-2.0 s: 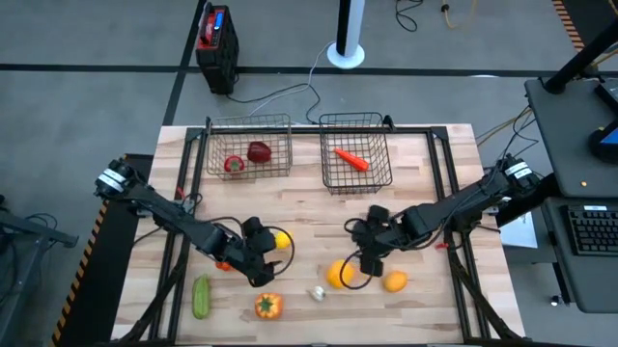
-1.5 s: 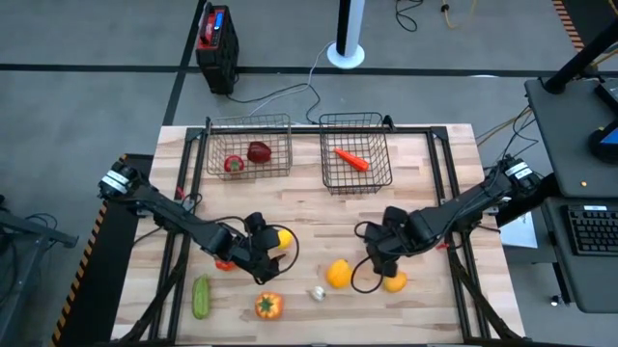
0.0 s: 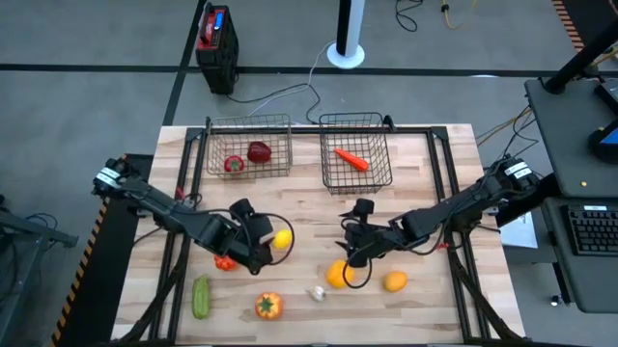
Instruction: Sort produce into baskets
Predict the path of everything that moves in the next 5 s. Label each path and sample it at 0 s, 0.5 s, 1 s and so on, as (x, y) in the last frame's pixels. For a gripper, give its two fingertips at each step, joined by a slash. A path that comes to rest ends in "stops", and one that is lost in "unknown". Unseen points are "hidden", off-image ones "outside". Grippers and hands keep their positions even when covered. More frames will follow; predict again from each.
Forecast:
robot's left gripper: (265, 219)/(273, 237) (265, 216)/(274, 234) (269, 211)/(278, 229) (270, 206)/(280, 223) (272, 219)/(281, 237) (275, 225)/(283, 242) (275, 226)/(283, 244) (276, 230)/(283, 248) stops
robot's right gripper: (336, 240)/(339, 216) (335, 238)/(338, 215) (333, 238)/(336, 214) (319, 223)/(326, 199) (327, 242)/(330, 217) (323, 242)/(326, 217) stops

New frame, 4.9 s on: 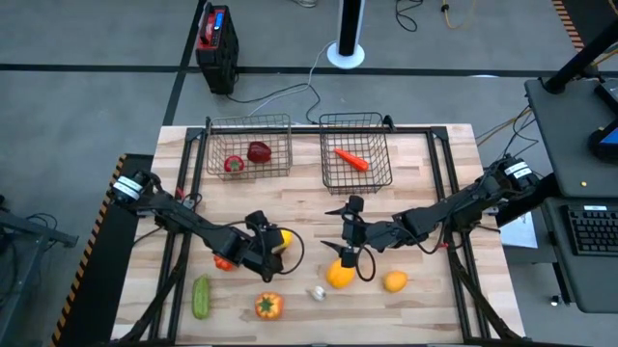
yellow lemon: (281, 239) (281, 239) (282, 241) (286, 242) (290, 243) (293, 244) (292, 245) (287, 245) (293, 250) (301, 257) (300, 259)
robot's left gripper: (277, 227)/(285, 248) (280, 230)/(287, 250) (282, 232)/(289, 251) (287, 236)/(292, 253) (289, 236)/(292, 249) (301, 237)/(303, 253) (294, 229)/(297, 245) (292, 239)/(292, 253) (299, 243)/(299, 255) (309, 253)/(307, 267) (308, 256)/(306, 270)
robot's right gripper: (321, 239)/(325, 214) (321, 239)/(325, 214) (321, 238)/(325, 213) (322, 238)/(326, 213) (322, 238)/(326, 213) (321, 244)/(323, 218) (323, 254)/(321, 228) (319, 251)/(316, 227) (312, 264)/(306, 241) (304, 271)/(295, 251) (303, 270)/(295, 255)

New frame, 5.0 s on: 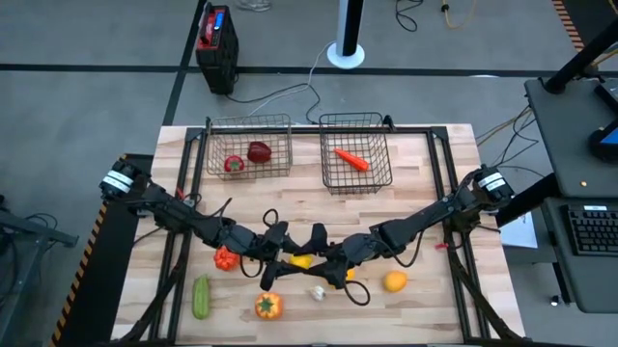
yellow lemon: (300, 259) (301, 258) (305, 241) (308, 223) (314, 213) (325, 213) (332, 215) (332, 215) (332, 215) (332, 214) (328, 207)
robot's left gripper: (308, 256)/(306, 270) (309, 253)/(307, 268) (306, 248)/(303, 268) (280, 226)/(282, 245) (266, 211)/(275, 226) (266, 218)/(275, 233) (263, 231)/(271, 248) (263, 232)/(272, 248) (264, 229)/(273, 245) (264, 228)/(273, 244) (260, 224)/(270, 240)
robot's right gripper: (303, 270)/(295, 255) (302, 267)/(297, 258) (303, 261)/(299, 252) (306, 229)/(305, 218) (307, 219)/(311, 207) (324, 219)/(327, 207) (329, 220)/(332, 209) (329, 220)/(332, 209) (329, 220)/(332, 208) (329, 220)/(332, 208) (324, 210)/(327, 198)

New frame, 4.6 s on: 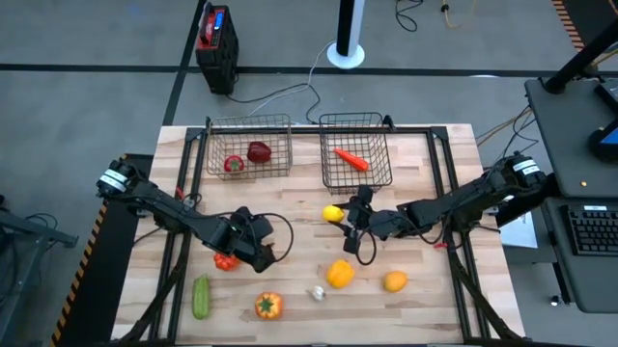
yellow lemon: (332, 214) (327, 205) (323, 218) (319, 231) (314, 243) (305, 245) (303, 245) (302, 236) (289, 201) (271, 164) hidden
robot's left gripper: (263, 227)/(272, 243) (260, 223)/(270, 239) (272, 224)/(280, 241) (294, 231)/(297, 251) (296, 233)/(295, 253) (305, 235)/(304, 255) (304, 238)/(304, 251) (304, 233)/(305, 246) (291, 201)/(295, 212) (254, 152)/(263, 159) (247, 151)/(258, 160)
robot's right gripper: (329, 218)/(332, 206) (323, 211)/(327, 199) (321, 220)/(324, 208) (320, 240)/(319, 227) (313, 249)/(312, 236) (302, 252)/(302, 239) (302, 254)/(301, 238) (302, 253)/(302, 232) (313, 228)/(319, 206) stops

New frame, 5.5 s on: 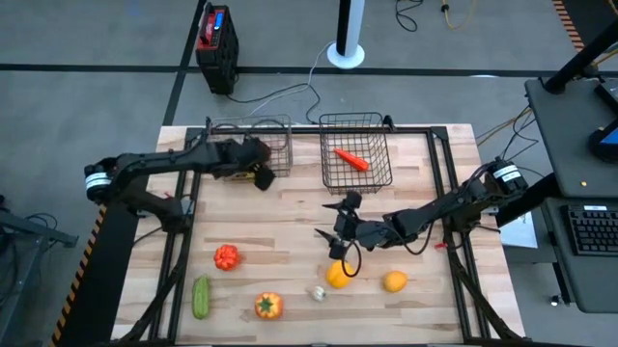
orange oval fruit: (395, 281) (395, 281) (395, 281) (395, 281) (395, 281) hidden hidden hidden hidden (379, 292) (362, 302)
robot's left gripper: (253, 160)/(265, 170) (271, 209)/(277, 225) (291, 241)/(292, 261) (310, 246)/(310, 252) (315, 252)/(315, 252) (313, 251)/(313, 251) (311, 237)/(311, 237) (309, 233)/(310, 239) stops
robot's right gripper: (316, 228)/(322, 207) (334, 261)/(332, 238) (366, 281)/(365, 265) (364, 279)/(363, 277) (372, 274)/(372, 274) (402, 286)/(401, 285) (399, 285)/(397, 270) (399, 290)/(396, 268) (397, 291)/(394, 272) (395, 286)/(393, 264) (392, 281)/(392, 259)

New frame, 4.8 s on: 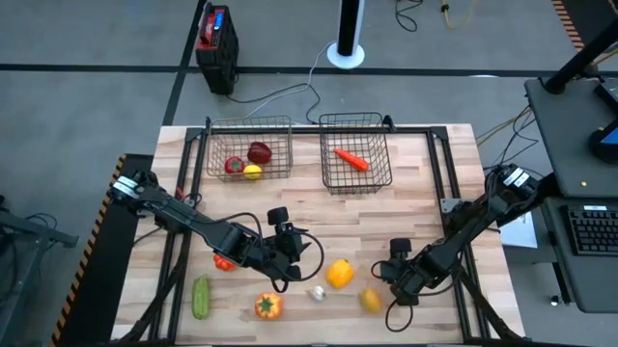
orange oval fruit: (370, 300) (351, 305) (349, 306) (350, 306) (345, 308) (340, 314) (334, 314) (334, 305) (335, 300) (336, 301) (332, 296)
yellow bell pepper: (340, 274) (340, 274) (340, 274) (340, 274) (340, 274) (340, 274) (340, 274) (340, 273) (342, 268) (345, 261) (344, 262)
robot's left gripper: (308, 231)/(311, 241) (310, 234)/(312, 244) (308, 273)/(307, 284) (327, 300)/(326, 309) (331, 303)/(331, 312) (324, 297)/(325, 306) (322, 302)/(323, 311) (320, 319)/(320, 328) (323, 314)/(323, 323) (324, 313)/(324, 322) (313, 290)/(313, 299)
robot's right gripper: (392, 285)/(389, 264) (377, 291)/(376, 269) (365, 306)/(367, 288) (385, 331)/(381, 312) (367, 321)/(357, 300) (354, 322)/(347, 300) (350, 322)/(344, 300) (348, 326)/(340, 304) (339, 315)/(334, 293) stops

